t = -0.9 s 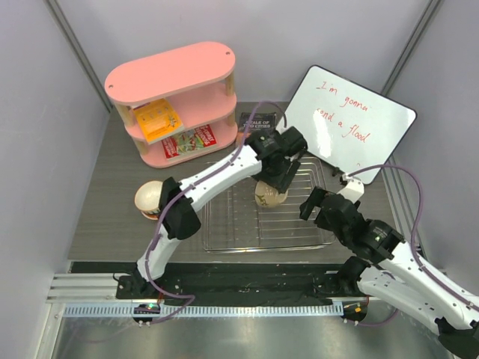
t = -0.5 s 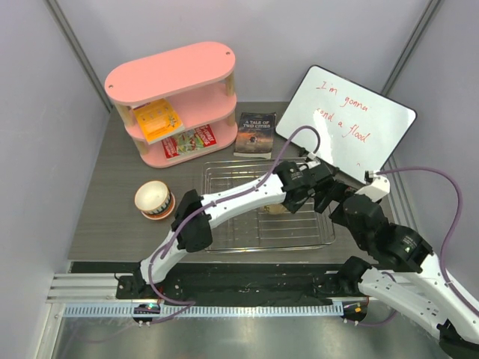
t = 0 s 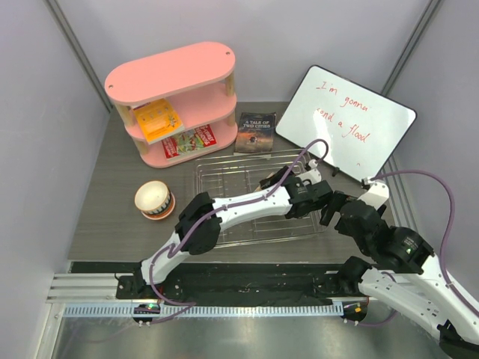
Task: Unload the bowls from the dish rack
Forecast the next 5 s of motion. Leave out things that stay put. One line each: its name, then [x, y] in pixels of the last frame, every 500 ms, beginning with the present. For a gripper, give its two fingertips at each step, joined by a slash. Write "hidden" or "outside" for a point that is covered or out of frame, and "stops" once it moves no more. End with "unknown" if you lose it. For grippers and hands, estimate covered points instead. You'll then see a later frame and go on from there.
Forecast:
cream patterned bowl: [270, 191] [269, 192] [271, 196] [285, 206] [282, 206] [278, 202] [255, 184] [212, 149] [176, 133] [159, 177] [151, 195]
wire dish rack: [258, 197] [258, 197] [259, 199] [261, 206] stops
robot's left gripper: [264, 185]/[276, 198] [263, 187]/[275, 201] [266, 192]/[279, 207] [276, 208]/[289, 224] [271, 214]/[284, 231] [274, 211]/[284, 224] [282, 218]/[283, 219] [277, 182]/[278, 182] [188, 144]/[189, 144] [161, 179]/[162, 179] [163, 192]/[164, 192]
robot's right gripper: [323, 209]/[352, 217] [323, 211]/[352, 219] [327, 215]/[356, 221] [348, 196]/[377, 207] [354, 188]/[383, 202] [353, 188]/[382, 202] [352, 188]/[380, 202] [350, 188]/[378, 201] [340, 190]/[369, 203] [330, 192]/[357, 204] [327, 194]/[355, 205]

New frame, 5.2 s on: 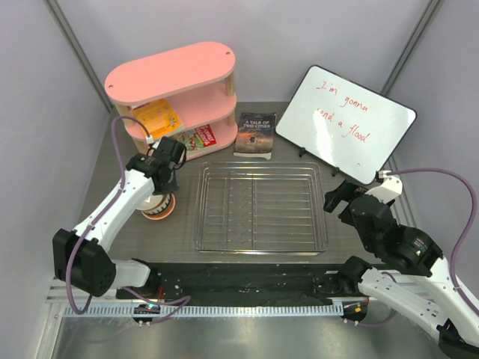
wire dish rack: [261, 208] [261, 208] [261, 208] [261, 208] [261, 208] [260, 207] [255, 204] [252, 200] stops
robot's left gripper: [164, 191]/[164, 191] [161, 191]/[166, 190] [157, 187]/[167, 186] [164, 177]/[178, 175] [194, 187]/[206, 188] [197, 193]/[199, 194] [193, 189]/[193, 189] [188, 187]/[188, 187] [180, 185]/[188, 185] [176, 160]/[191, 157] [169, 181]/[185, 174]
robot's right gripper: [327, 194]/[354, 205] [324, 194]/[352, 205] [322, 194]/[350, 204] [312, 196]/[340, 204] [306, 197]/[334, 204] [306, 198]/[334, 205] [306, 200]/[334, 207] [307, 199]/[335, 207] [307, 199]/[335, 206] [310, 197]/[338, 204] [298, 152]/[331, 155]

